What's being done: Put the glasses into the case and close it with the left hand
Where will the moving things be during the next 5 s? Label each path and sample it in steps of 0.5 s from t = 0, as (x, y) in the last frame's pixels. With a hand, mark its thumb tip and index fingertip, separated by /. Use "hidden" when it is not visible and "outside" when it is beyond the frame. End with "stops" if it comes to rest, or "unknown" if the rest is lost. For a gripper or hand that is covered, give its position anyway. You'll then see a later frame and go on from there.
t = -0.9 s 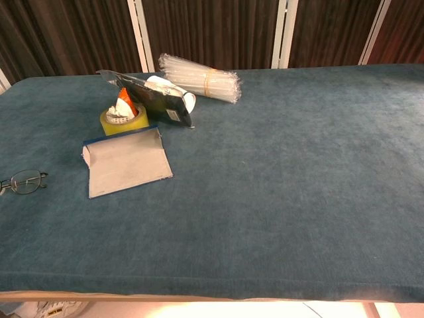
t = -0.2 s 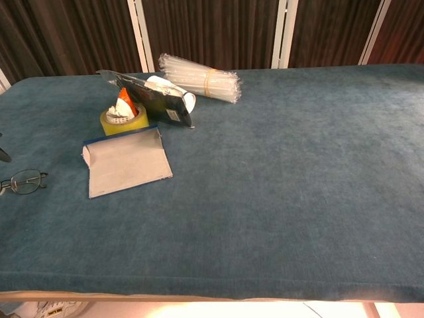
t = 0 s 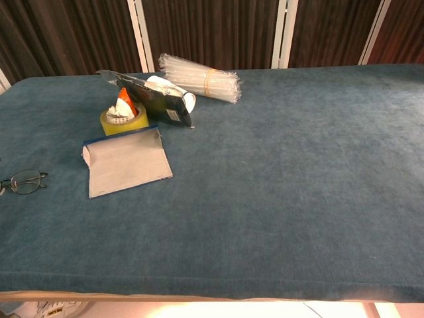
wire-framed glasses: (11, 184) (11, 184) (11, 187) (11, 190) (12, 191) (21, 177) (92, 159) (121, 144) (117, 145) (108, 147) (109, 153)
blue folding glasses case: (126, 161) (126, 161) (126, 161) (126, 161) (126, 161) (126, 161) (126, 161) (126, 161) (125, 162) (113, 165) (109, 165)
orange and white packet: (122, 108) (122, 108) (122, 108) (122, 108) (122, 108) (122, 108) (122, 108) (122, 108) (117, 109) (111, 109) (112, 111)
black plastic-wrapped package: (152, 99) (152, 99) (152, 99) (152, 99) (152, 99) (152, 99) (152, 99) (152, 99) (151, 101) (149, 107) (149, 108)
left robot hand: (0, 191)/(1, 160) (0, 195)/(7, 172) (10, 189)/(15, 179) (11, 188)/(15, 182) (11, 189)/(11, 185) (21, 173)/(21, 170) (91, 155)/(91, 151) (121, 140)/(121, 136) (117, 142)/(117, 138) (107, 145)/(107, 140) (104, 145)/(105, 138)

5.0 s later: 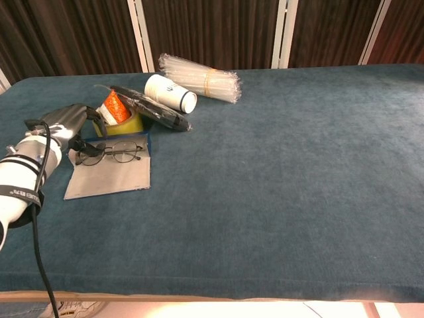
wire-framed glasses: (109, 153) (109, 152) (109, 153) (107, 153) (103, 152) (102, 151) (107, 145) (109, 142) hidden (88, 166) hidden
blue folding glasses case: (109, 165) (109, 165) (109, 165) (107, 165) (103, 163) (102, 161) (107, 152) (109, 148) (102, 159) (90, 168) (88, 170)
left robot hand: (104, 145)/(105, 138) (106, 154)/(112, 125) (95, 198)/(105, 169) (96, 202)/(102, 174) (92, 198)/(98, 175) (91, 190)/(94, 170) (93, 165)/(93, 149) (90, 157)/(90, 147) (77, 166)/(84, 151) (65, 162)/(73, 149) (70, 155)/(75, 148)

